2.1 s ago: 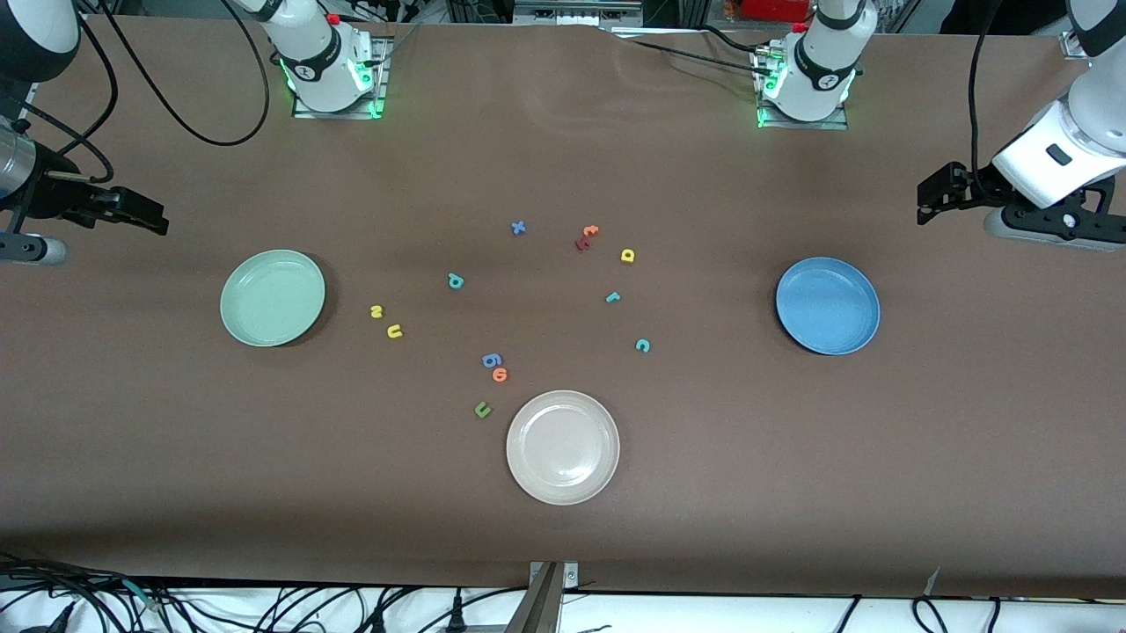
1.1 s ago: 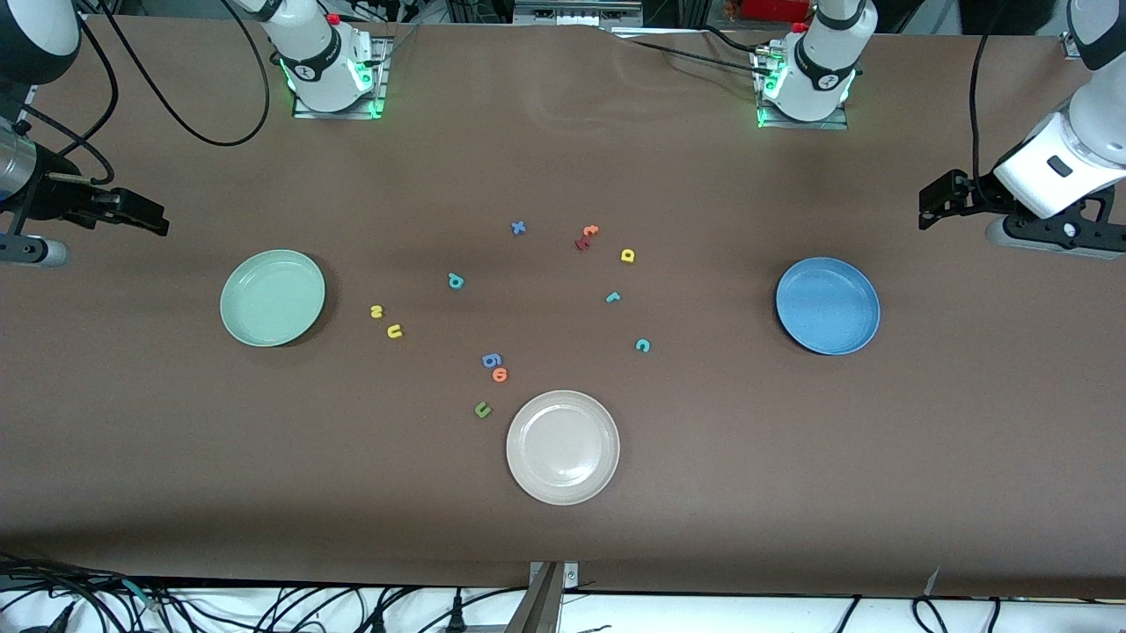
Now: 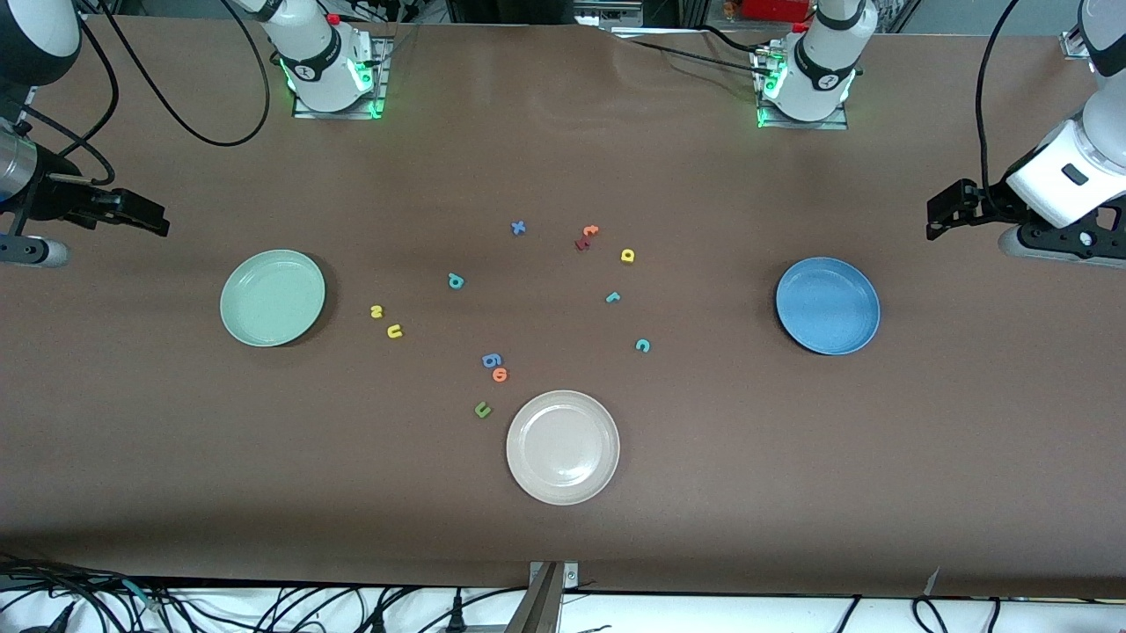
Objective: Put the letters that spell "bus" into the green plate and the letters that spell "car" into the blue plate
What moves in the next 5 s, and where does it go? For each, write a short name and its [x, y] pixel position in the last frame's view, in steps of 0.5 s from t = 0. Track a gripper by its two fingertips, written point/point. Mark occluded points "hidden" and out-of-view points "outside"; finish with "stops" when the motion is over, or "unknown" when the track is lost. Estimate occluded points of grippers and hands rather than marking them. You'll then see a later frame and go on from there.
robot's right gripper: [100, 224]/[164, 230] [100, 224]/[164, 230] [100, 224]/[164, 230] [99, 224]/[164, 230] [99, 224]/[164, 230] [99, 224]/[163, 230] [98, 224]/[163, 230] [85, 222]/[150, 230] [127, 225]/[189, 237] [212, 263]/[268, 281] [281, 283]/[322, 311]

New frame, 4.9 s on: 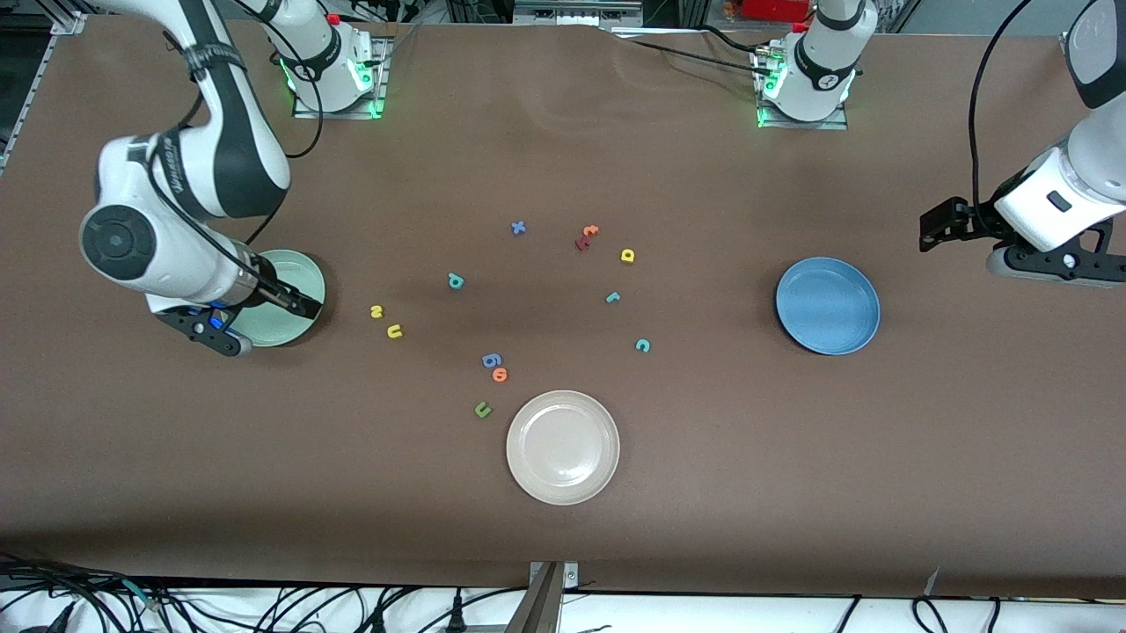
robot's left gripper: [923, 245]/[991, 253] [877, 272]/[939, 283] [762, 295]/[815, 314] [681, 328]/[728, 351] [636, 343]/[680, 367] [626, 341]/[668, 362] [627, 337]/[668, 357] [629, 339]/[665, 356] [635, 344]/[649, 350] [637, 346]/[649, 351] [706, 359]/[719, 365]
robot's right gripper: [267, 280]/[313, 306] [323, 280]/[352, 314] [355, 285]/[375, 322] [368, 293]/[385, 327] [371, 297]/[384, 325] [376, 308]/[381, 319] [366, 301]/[373, 312] [285, 295]/[295, 306] [237, 291]/[248, 299] [242, 288]/[261, 302] [261, 291]/[297, 317]

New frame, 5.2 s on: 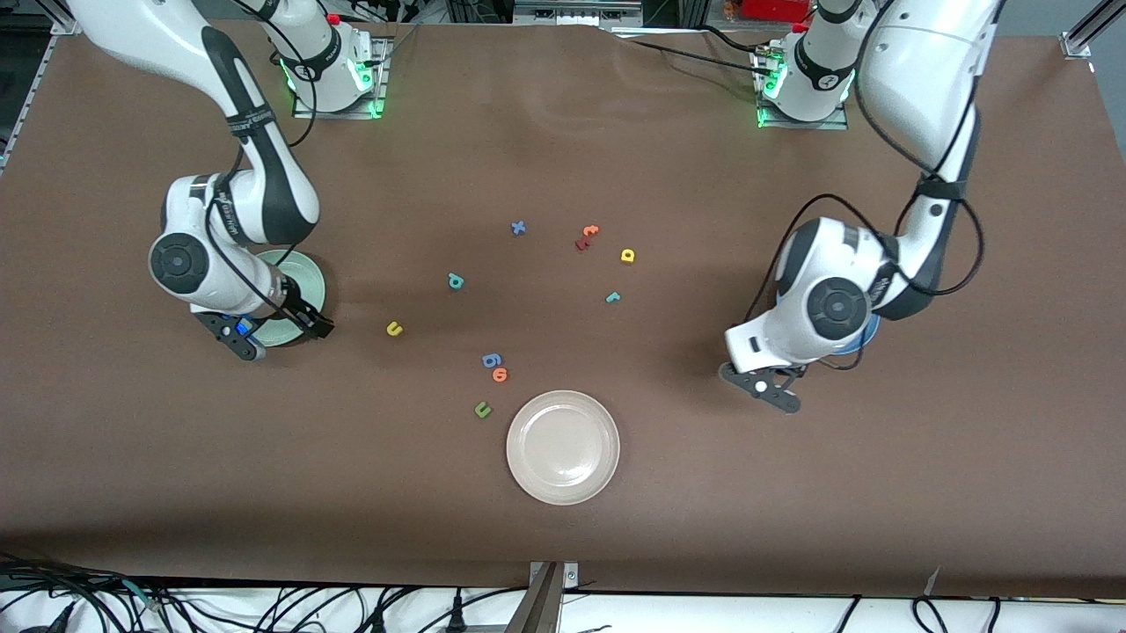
teal letter c: hidden hidden [853, 311] [809, 276] stops
robot's left gripper: [745, 355]/[758, 362] [820, 334]/[833, 342] [862, 314]/[880, 321] [818, 304]/[862, 316] [692, 275]/[738, 277] [614, 229]/[660, 232] [608, 250]/[651, 253] [600, 250]/[643, 254] [600, 254]/[642, 259] [605, 258]/[645, 263] [614, 264]/[648, 268]
robot's right gripper: [294, 294]/[328, 325] [357, 316]/[380, 351] [382, 325]/[404, 360] [385, 322]/[407, 358] [389, 325]/[407, 353] [392, 326]/[399, 335] [356, 311]/[364, 321] [276, 292]/[287, 300] [268, 284]/[279, 291] [262, 281]/[290, 299] [268, 270]/[309, 296]

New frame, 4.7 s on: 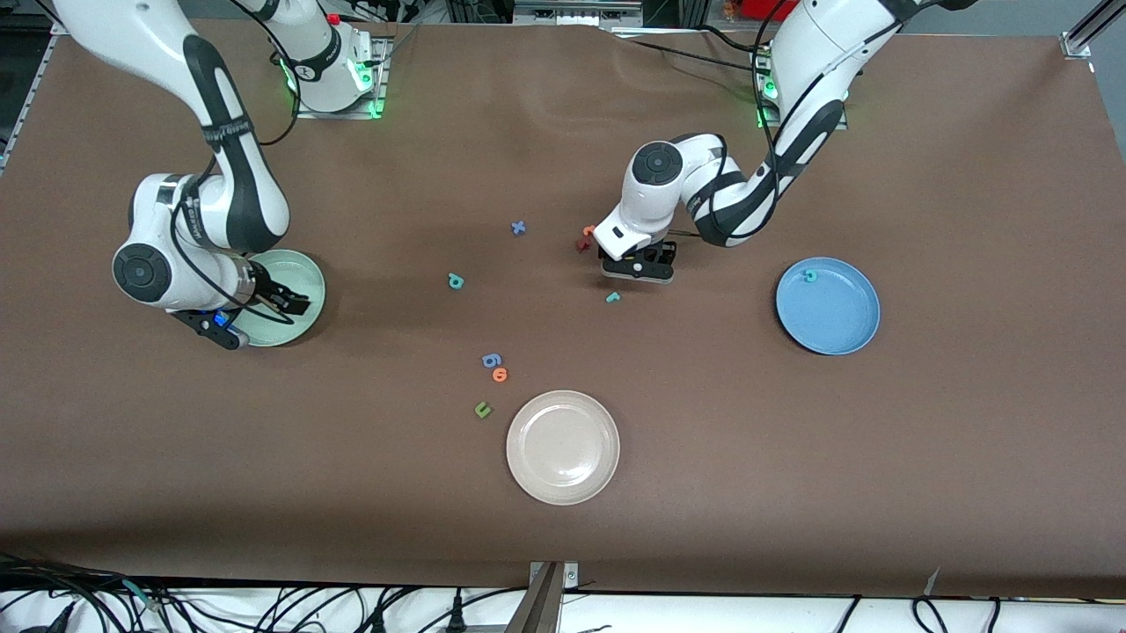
robot's left gripper: [613, 263]/[649, 268] [614, 264]/[647, 268] [612, 260]/[645, 264] [613, 257]/[640, 260] [621, 258]/[635, 259] [624, 260]/[636, 261] [698, 297]/[712, 300] [764, 317]/[778, 322] [800, 311]/[814, 316] [810, 297]/[840, 306] [761, 288]/[809, 298]
robot's right gripper: [265, 275]/[304, 299] [277, 271]/[318, 296] [357, 273]/[400, 294] [434, 279]/[459, 315] [447, 267]/[457, 308] [457, 264]/[461, 299] [454, 262]/[458, 294] [453, 261]/[456, 292] [455, 264]/[457, 294] [458, 273]/[459, 285] [457, 271]/[458, 283]

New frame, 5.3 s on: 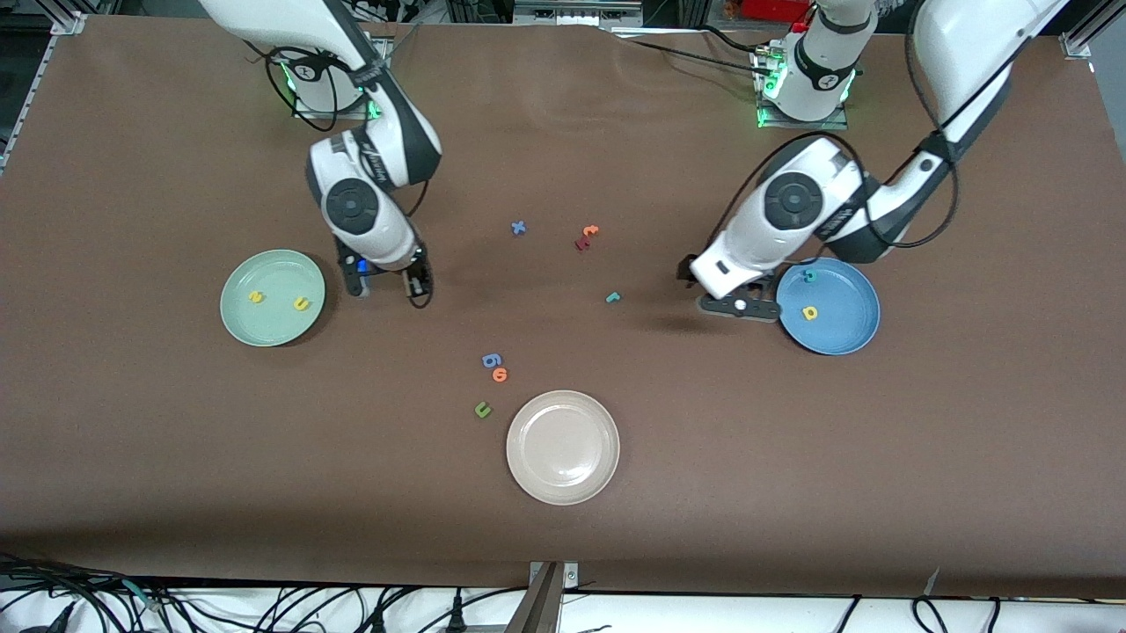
robot's left gripper: [693, 282]/[741, 288] [612, 293]/[657, 288] [600, 301]/[643, 292] [595, 300]/[638, 289] [589, 297]/[630, 286] [597, 296]/[619, 291] [601, 296]/[615, 292] [604, 298]/[617, 295] [658, 325]/[673, 325] [724, 343]/[739, 346] [756, 332]/[771, 335]
robot's right gripper: [425, 266]/[428, 278] [333, 263]/[341, 275] [278, 258]/[288, 267] [256, 258]/[282, 278] [221, 252]/[264, 278] [149, 235]/[206, 253] [114, 213]/[177, 229] [114, 216]/[176, 231] [111, 218]/[173, 232] [114, 228]/[177, 241] [114, 227]/[176, 241]

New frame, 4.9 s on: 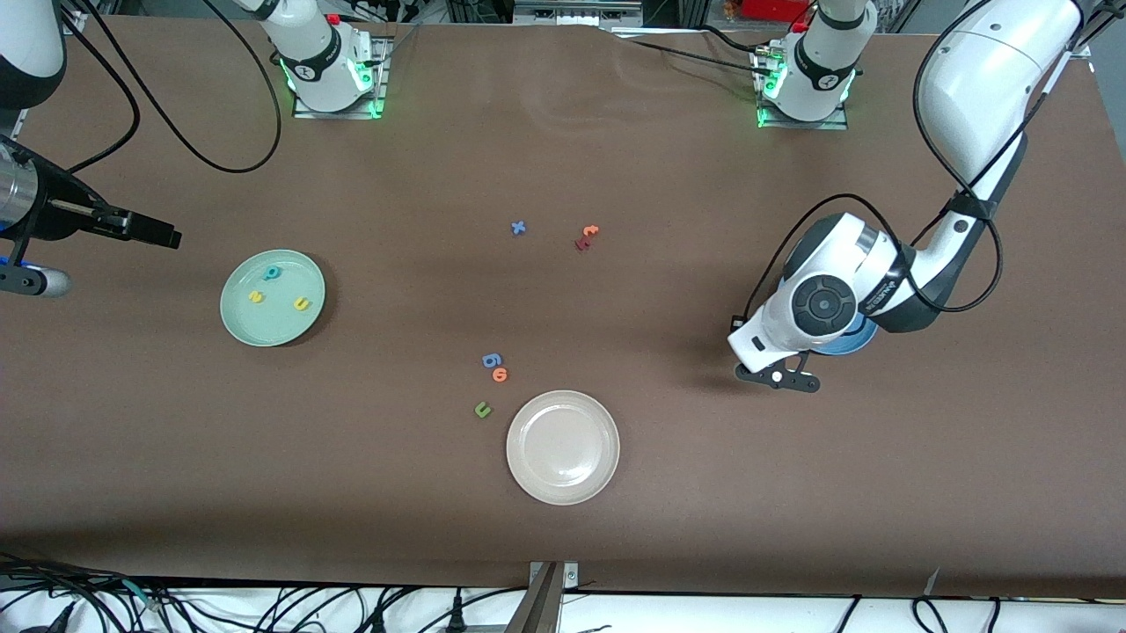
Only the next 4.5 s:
robot's left gripper: [753, 333]/[769, 336] [762, 331]/[778, 335] [773, 329]/[789, 333] [805, 306]/[822, 311] [816, 294]/[832, 298] [809, 289]/[824, 292] [813, 287]/[846, 294] [813, 293]/[864, 300] [834, 288]/[893, 292] [889, 270]/[955, 269]

